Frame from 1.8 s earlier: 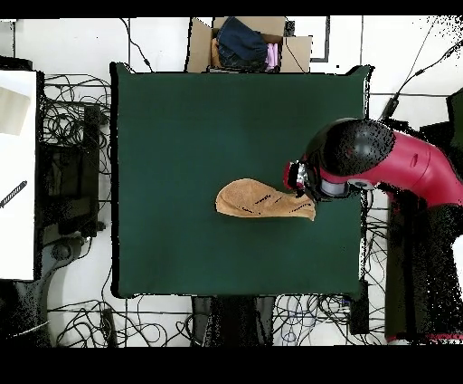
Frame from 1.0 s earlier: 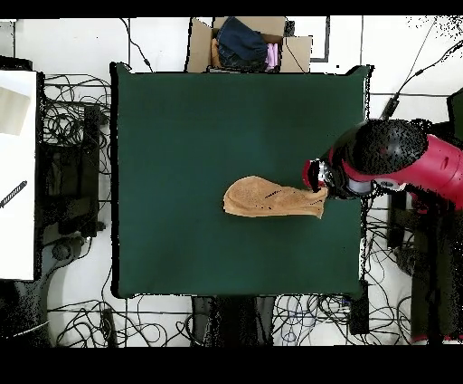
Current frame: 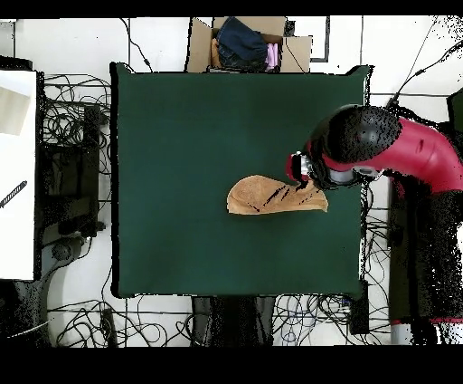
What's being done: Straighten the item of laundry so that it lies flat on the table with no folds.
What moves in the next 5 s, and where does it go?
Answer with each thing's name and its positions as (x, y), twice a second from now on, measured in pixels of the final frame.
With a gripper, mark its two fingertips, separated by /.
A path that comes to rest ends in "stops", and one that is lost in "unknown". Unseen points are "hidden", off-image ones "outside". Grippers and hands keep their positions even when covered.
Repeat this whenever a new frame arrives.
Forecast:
tan towel: (274, 195) (273, 195) (272, 196) (270, 197) (268, 197) (267, 197) (266, 197) (266, 197) (265, 197) (265, 197) (265, 193)
gripper: (305, 177)/(305, 177) (284, 176)/(284, 176) (267, 172)/(267, 172) (254, 169)/(254, 169) (247, 173)/(247, 173) (247, 173)/(247, 173) (252, 173)/(252, 173) (248, 173)/(258, 170) (248, 173)/(262, 168) (240, 170)/(254, 165) (238, 174)/(254, 170)

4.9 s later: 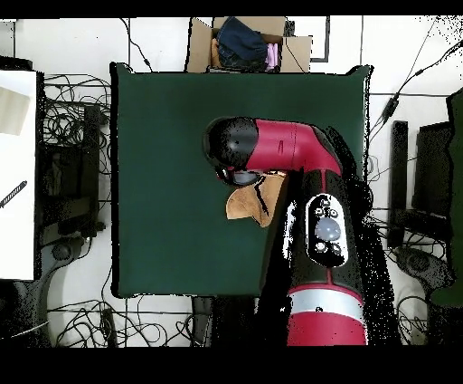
tan towel: (265, 195) (268, 186) (271, 179) stops
gripper: (239, 173)/(254, 169) (240, 171)/(257, 167) (246, 164)/(263, 161) (265, 165)/(281, 163) (267, 171)/(284, 169) (265, 177)/(281, 175) (266, 190)/(282, 189) (274, 204)/(290, 204) (285, 209)/(302, 210) (293, 210)/(310, 212) (297, 211)/(313, 213)

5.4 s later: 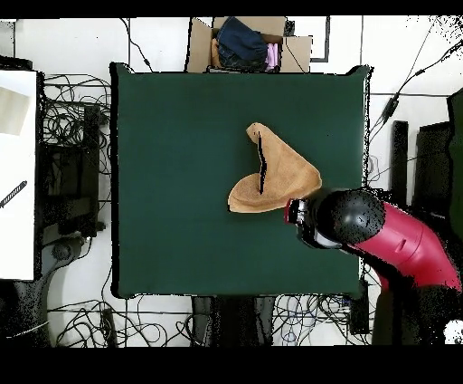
gripper: (298, 212)/(314, 214) (301, 225)/(316, 228) (300, 238)/(316, 241) (297, 241)/(313, 244) (287, 250)/(302, 252) (286, 265)/(302, 266) (301, 248)/(318, 249) (313, 222)/(330, 223) (315, 210)/(331, 211) (315, 204)/(331, 205) (312, 203)/(327, 204)

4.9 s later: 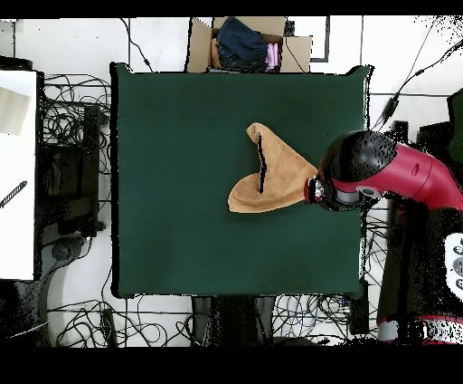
gripper: (313, 202)/(329, 203) (309, 206)/(324, 207) (308, 206)/(322, 207) (319, 180)/(333, 181) (322, 170)/(337, 171) (320, 175)/(335, 176) (321, 175)/(336, 176) (320, 177)/(334, 178) (319, 179)/(333, 180) (321, 182)/(336, 183) (317, 186)/(332, 188)

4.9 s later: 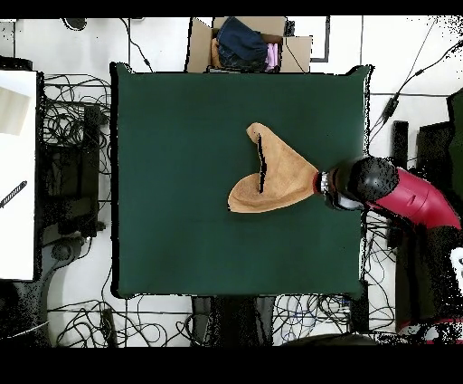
gripper: (319, 185)/(333, 187) (316, 187)/(330, 189) (314, 191)/(328, 192) (311, 194)/(324, 195) (308, 195)/(321, 195) (306, 195)/(319, 196) (306, 195)/(319, 196) (306, 195)/(319, 195) (309, 194)/(315, 195) (312, 194)/(312, 194) (314, 192)/(314, 192)

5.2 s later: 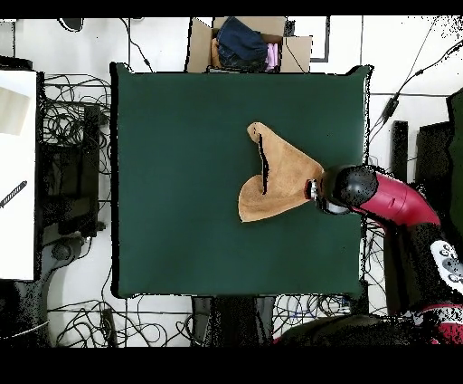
tan towel: (278, 178) (281, 178) (284, 178) (287, 179) (291, 180) (295, 181) (300, 182) (309, 187) (320, 191) (332, 194) (339, 198)
gripper: (317, 191)/(317, 191) (320, 193)/(320, 193) (321, 195)/(321, 195) (325, 196)/(325, 196) (332, 196)/(332, 196) (334, 199)/(334, 199) (336, 207)/(336, 207) (346, 214)/(346, 214) (363, 220)/(363, 220) (376, 226)/(376, 226) (381, 228)/(381, 228)

